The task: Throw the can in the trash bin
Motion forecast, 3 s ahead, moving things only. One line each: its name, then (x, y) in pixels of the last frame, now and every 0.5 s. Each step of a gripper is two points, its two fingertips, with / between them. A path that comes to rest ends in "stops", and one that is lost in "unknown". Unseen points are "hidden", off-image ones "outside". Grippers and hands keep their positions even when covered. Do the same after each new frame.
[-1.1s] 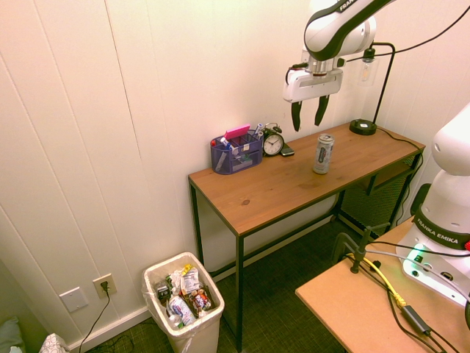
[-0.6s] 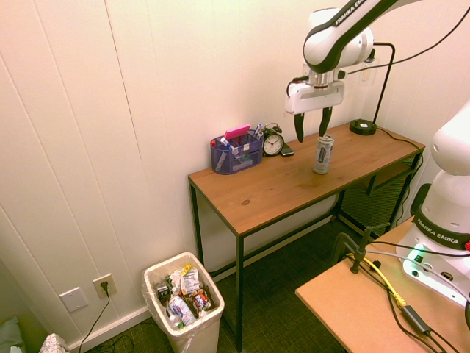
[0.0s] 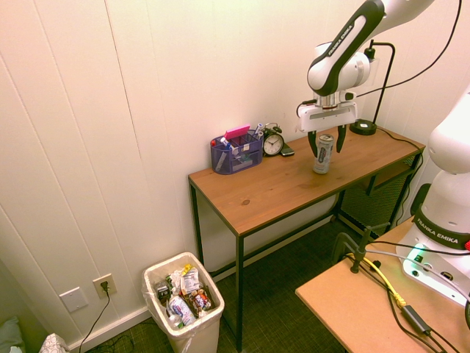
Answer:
white drink can: (323, 154) (323, 154) (323, 154) (299, 142) (261, 122) (223, 101) (184, 114)
robot gripper: (316, 158)/(339, 153) (314, 157)/(336, 152) (315, 158)/(332, 154) (292, 147)/(308, 144) (253, 128)/(270, 125) (214, 110)/(233, 106) (176, 123)/(195, 118)

